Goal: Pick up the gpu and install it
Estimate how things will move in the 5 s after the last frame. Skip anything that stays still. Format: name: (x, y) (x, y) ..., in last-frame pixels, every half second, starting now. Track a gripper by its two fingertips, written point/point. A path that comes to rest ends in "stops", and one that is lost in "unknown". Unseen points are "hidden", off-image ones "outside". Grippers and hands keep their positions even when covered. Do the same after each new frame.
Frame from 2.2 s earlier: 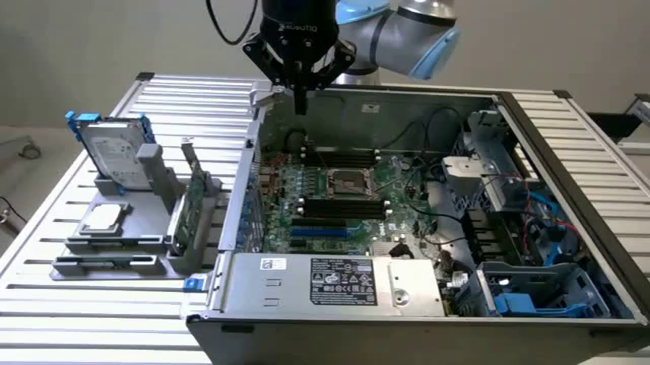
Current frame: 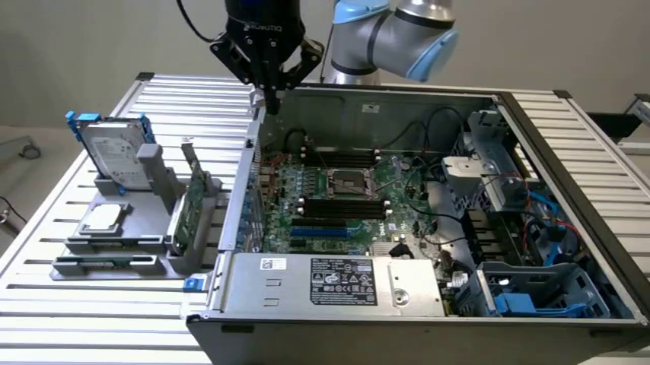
gripper: (272, 110)/(271, 110) (254, 111)/(254, 111) (237, 114)/(236, 114) (220, 118)/(220, 118) (204, 121)/(203, 121) (188, 124)/(188, 124) (183, 126)/(182, 126) (180, 128)/(180, 128) (174, 131)/(174, 131) stops

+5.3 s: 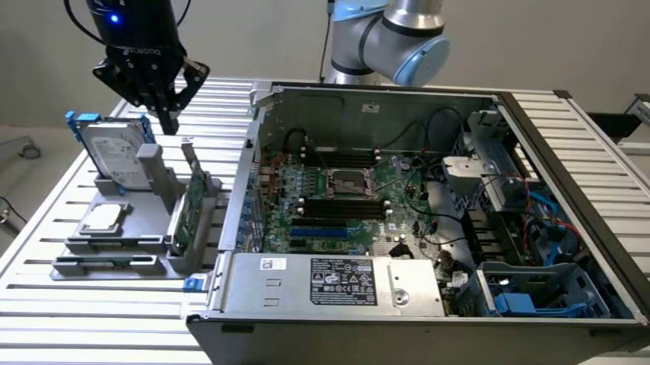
gripper: (172, 131)/(171, 131) (172, 131)/(171, 131) (177, 132)/(166, 131) (181, 132)/(161, 131) (180, 138)/(160, 137) (182, 144)/(162, 144) (183, 150)/(163, 150) (184, 156)/(165, 156) (186, 162)/(166, 162) (186, 168)/(167, 168) (186, 173)/(167, 174)

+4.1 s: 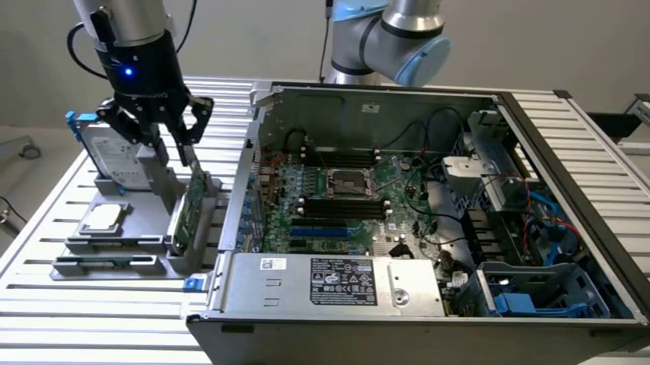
gripper: (186, 163)/(166, 164) (186, 169)/(167, 169) (186, 175)/(166, 175) (185, 181)/(166, 181) (186, 187)/(167, 187) (188, 192)/(169, 193) (190, 196)/(171, 197) (190, 200)/(173, 201) stops

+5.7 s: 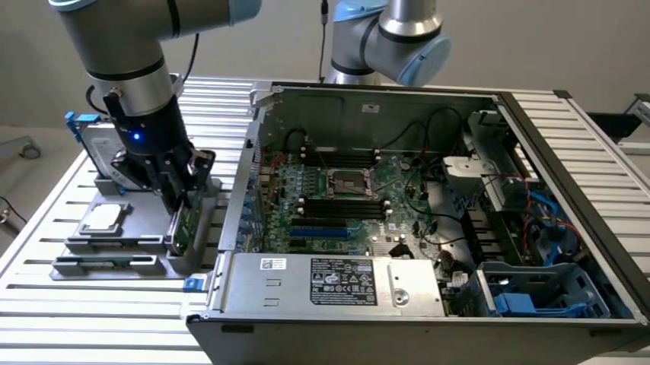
green and black graphics card: (187, 210) (186, 208) (184, 207) (183, 205) (183, 199) (183, 190) (183, 181) (183, 172) (186, 161) (194, 147) (204, 136)
gripper: (191, 204)/(173, 204) (188, 204)/(177, 204) (188, 204)/(177, 204) (186, 200)/(175, 200) (182, 190)/(171, 190) (178, 179)/(166, 179) (175, 168)/(163, 168) (179, 156)/(167, 156) (190, 143)/(177, 143) (197, 129)/(184, 129) (206, 114)/(192, 114)

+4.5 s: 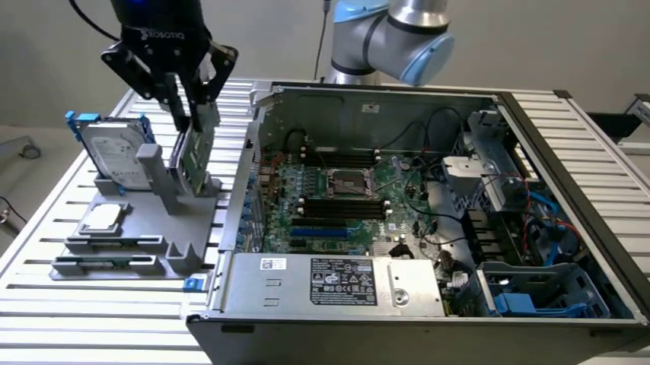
green and black graphics card: (194, 147) (204, 136) (215, 126) (232, 124) (250, 124) (269, 128) (290, 134) (311, 139) (331, 145) (348, 150) (365, 153)
gripper: (197, 129)/(184, 129) (206, 114)/(192, 114) (220, 103)/(205, 102) (237, 100)/(223, 99) (257, 100)/(242, 99) (276, 104)/(262, 103) (295, 110)/(282, 109) (314, 115)/(301, 115) (333, 121)/(320, 120) (350, 126)/(338, 125) (367, 131)/(355, 130)

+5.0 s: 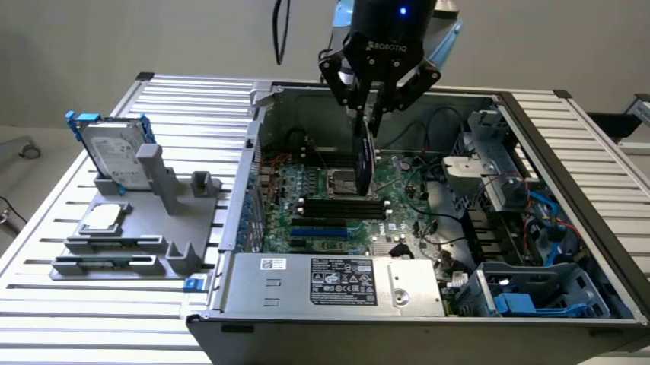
gripper: (367, 131)/(355, 130) (368, 132)/(356, 131) (368, 132)/(356, 131) (368, 132)/(356, 131) (368, 132)/(356, 131) (367, 132)/(355, 131) (365, 134)/(353, 134) (364, 137)/(353, 137) (364, 139)/(353, 140) stops

